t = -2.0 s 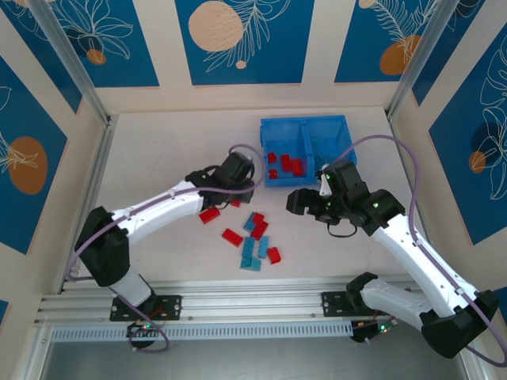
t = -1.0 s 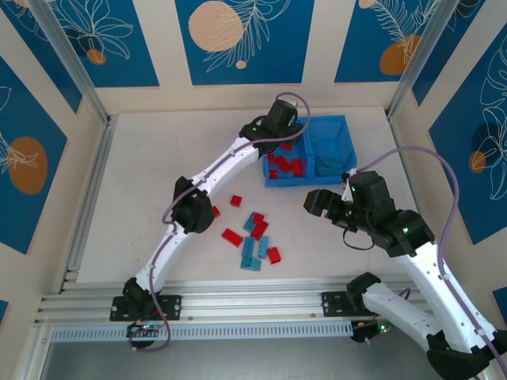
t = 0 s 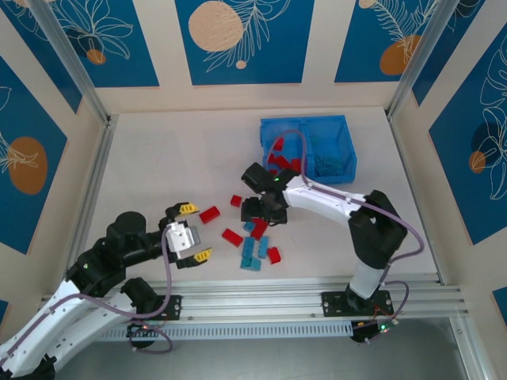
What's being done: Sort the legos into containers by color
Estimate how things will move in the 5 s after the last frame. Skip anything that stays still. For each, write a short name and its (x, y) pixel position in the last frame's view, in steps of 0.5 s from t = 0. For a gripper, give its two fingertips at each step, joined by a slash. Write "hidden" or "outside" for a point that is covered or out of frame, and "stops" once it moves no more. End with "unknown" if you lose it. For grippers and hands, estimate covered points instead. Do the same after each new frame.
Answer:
small red lego brick: (258, 218) hidden hidden hidden (272, 140) (269, 142) (269, 142) (269, 142) hidden hidden (269, 142)
small red lego brick: (236, 201) (236, 201) (236, 201) (236, 201) (236, 201) (236, 201) hidden hidden hidden (285, 151) (284, 151)
robot's left gripper: (200, 211)/(211, 247) (200, 216)/(210, 252) (205, 200)/(221, 233) (183, 185)/(212, 197) (193, 189)/(221, 197) (226, 190)/(244, 195) (232, 200)/(242, 203) (240, 184)/(247, 186) (289, 118)/(297, 121) (285, 130)/(298, 134) (263, 113)/(278, 121)
robot's right gripper: (249, 219)/(273, 220) (253, 219)/(261, 219) (275, 181)/(283, 183) (277, 131)/(288, 131) (278, 128)/(291, 128) (305, 180)/(322, 183) (303, 197)/(319, 202) (300, 195)/(316, 200) (301, 193)/(317, 198) (305, 194)/(321, 200) (296, 201)/(313, 205)

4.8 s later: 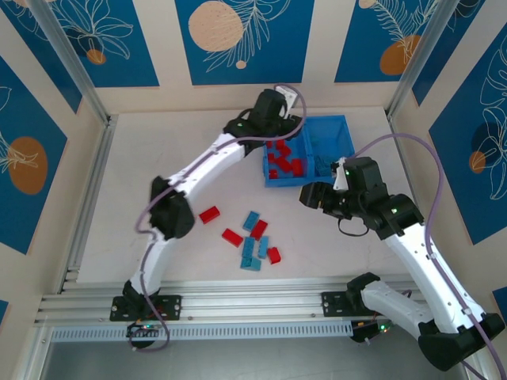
long red lego brick: (259, 230) (259, 230) (259, 229) (261, 228) (270, 217) (283, 157) (285, 142) (288, 151) stops
robot's left gripper: (286, 117)/(299, 122) (232, 152)/(247, 171) (214, 197)/(224, 231) (219, 195)/(228, 229) (220, 194)/(230, 228) (220, 189)/(235, 221) (214, 180)/(237, 202) (230, 190)/(251, 200) (245, 210)/(262, 219) (247, 217)/(255, 222) (259, 195)/(266, 199)
robot's right gripper: (302, 195)/(318, 201) (271, 211)/(289, 213) (253, 226)/(273, 227) (254, 230)/(271, 230) (268, 227)/(274, 227) (287, 149)/(294, 149) (282, 127)/(291, 126) (291, 130)/(308, 129) (295, 191)/(320, 189) (296, 190)/(321, 192) (300, 186)/(325, 189)

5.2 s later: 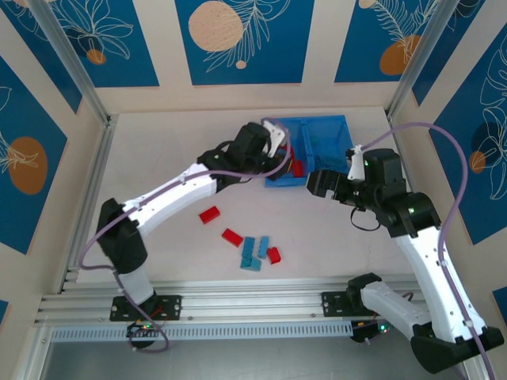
red lego brick: (273, 255) (273, 255) (273, 255) (273, 255) (273, 255) hidden hidden (285, 165) (279, 152) (275, 150) (274, 150)
robot's left gripper: (280, 159)/(287, 163) (327, 136)/(334, 139) (321, 118)/(337, 125) (259, 131)/(277, 149) (233, 202)/(242, 236) (236, 203)/(244, 236) (235, 204)/(243, 237) (234, 199)/(245, 232) (217, 196)/(236, 223) (195, 190)/(222, 201) (196, 209)/(221, 214)
robot's right gripper: (311, 180)/(338, 185) (322, 182)/(348, 191) (323, 186)/(348, 197) (303, 205)/(325, 212) (275, 254)/(297, 252) (270, 260)/(281, 256) (271, 242)/(280, 240) (282, 165)/(291, 164) (276, 146)/(289, 146) (279, 139)/(294, 139) (281, 188)/(300, 185)

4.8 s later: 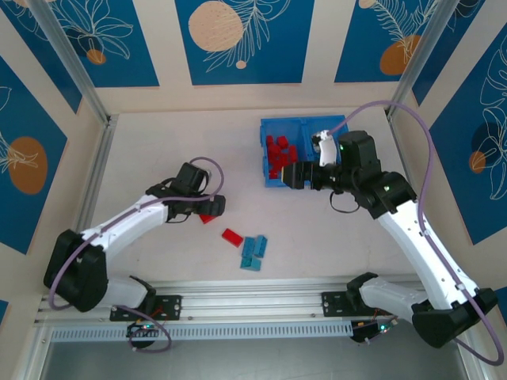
long red lego brick: (209, 215) (209, 215) (208, 213) hidden hidden (284, 146) stops
robot's left gripper: (191, 200)/(218, 204) (200, 213)/(216, 217) (206, 212)/(214, 213) (260, 159)/(268, 162) (287, 134)/(301, 138) (276, 122)/(293, 127) (226, 166)/(243, 196) (219, 190)/(232, 224) (221, 193)/(234, 225) (226, 197)/(236, 231) (231, 195)/(241, 228)
robot's right gripper: (284, 172)/(304, 169) (280, 190)/(298, 187) (275, 194)/(292, 193) (282, 183)/(301, 183) (297, 186)/(317, 188) (298, 191)/(317, 194) (262, 226)/(282, 231) (256, 243)/(272, 246) (261, 247)/(271, 249) (282, 216)/(290, 217) (326, 152)/(334, 155)

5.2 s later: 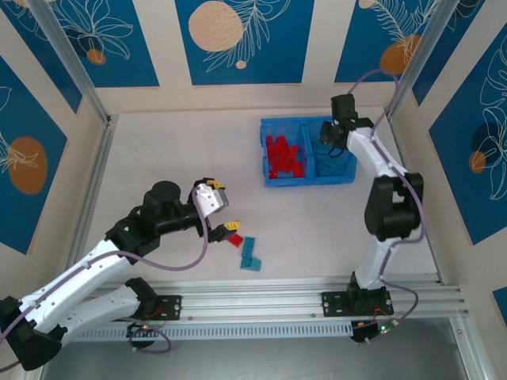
long red lego brick: (232, 237) (232, 237) (232, 237) (231, 238) (231, 230) (246, 183) (269, 169) (283, 162) (284, 164) stops
robot's left gripper: (225, 190)/(239, 221) (204, 192)/(229, 210) (198, 232)/(224, 218) (221, 242)/(236, 230) (224, 240)/(231, 234) (248, 163)/(256, 161) (279, 142)/(287, 143) (272, 146)/(288, 150) (235, 125)/(255, 137) (208, 198)/(219, 235) (208, 218)/(212, 254)
robot's right gripper: (327, 137)/(335, 139) (325, 128)/(340, 131) (284, 161)/(306, 160) (275, 202)/(298, 199) (274, 212)/(295, 208) (284, 199)/(308, 195) (296, 198)/(321, 196) (297, 197)/(323, 196) (280, 214)/(303, 216) (243, 243)/(271, 242) (246, 247)/(257, 246)

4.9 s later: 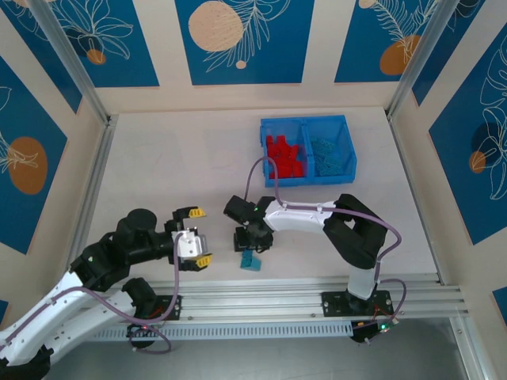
blue lego brick: (248, 247) (263, 219) hidden (324, 133) (328, 141) (329, 143) (329, 143) (329, 143) (329, 143) hidden (329, 143)
sloped blue lego piece: (250, 264) (250, 264) (250, 264) (250, 264) (250, 264) (250, 264) (250, 264) (250, 264) hidden hidden (322, 133)
robot's left gripper: (206, 217)/(211, 253) (215, 218)/(218, 255) (223, 196)/(237, 230) (214, 188)/(234, 215) (216, 191)/(237, 215) (216, 200)/(229, 234) (218, 222)/(220, 258) (217, 225)/(219, 260) (219, 226)/(221, 261) (221, 210)/(231, 245) (190, 193)/(216, 214)
robot's right gripper: (242, 248)/(257, 246) (255, 223)/(263, 223) (312, 150)/(321, 151) (326, 128)/(336, 128) (319, 125)/(336, 127) (270, 196)/(290, 192) (244, 266)/(264, 250) (247, 266)/(254, 257) (246, 238)/(253, 233) (297, 161)/(307, 160) (323, 125)/(332, 125)

